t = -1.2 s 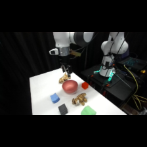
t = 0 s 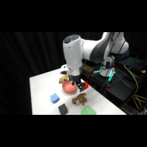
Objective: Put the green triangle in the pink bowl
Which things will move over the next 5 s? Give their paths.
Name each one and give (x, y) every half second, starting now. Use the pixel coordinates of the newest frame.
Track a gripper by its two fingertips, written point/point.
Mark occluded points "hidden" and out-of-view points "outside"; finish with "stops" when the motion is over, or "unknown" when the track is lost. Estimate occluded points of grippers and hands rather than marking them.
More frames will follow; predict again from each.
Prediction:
green foam triangle: (88, 112) (88, 112) (88, 112) (88, 112) (88, 112) (88, 112) (88, 112) (85, 111) (78, 106) (70, 97) (69, 90)
gripper: (73, 85)/(81, 91) (83, 93)/(93, 100) (86, 100)/(98, 107) (84, 107)/(95, 114) (82, 108)/(93, 116) (84, 109)/(95, 115) (87, 111)/(92, 114) (84, 109)/(88, 111) (78, 102)/(81, 105) (69, 93)/(72, 95) (65, 84)/(67, 86)

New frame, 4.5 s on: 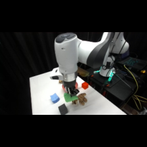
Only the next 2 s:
green foam triangle: (70, 97) (69, 90) (68, 83) (70, 82) (71, 81)
gripper: (70, 93)/(72, 96) (65, 84)/(67, 87) (68, 80)/(69, 83) (70, 79)/(71, 81) (70, 79)/(71, 81)

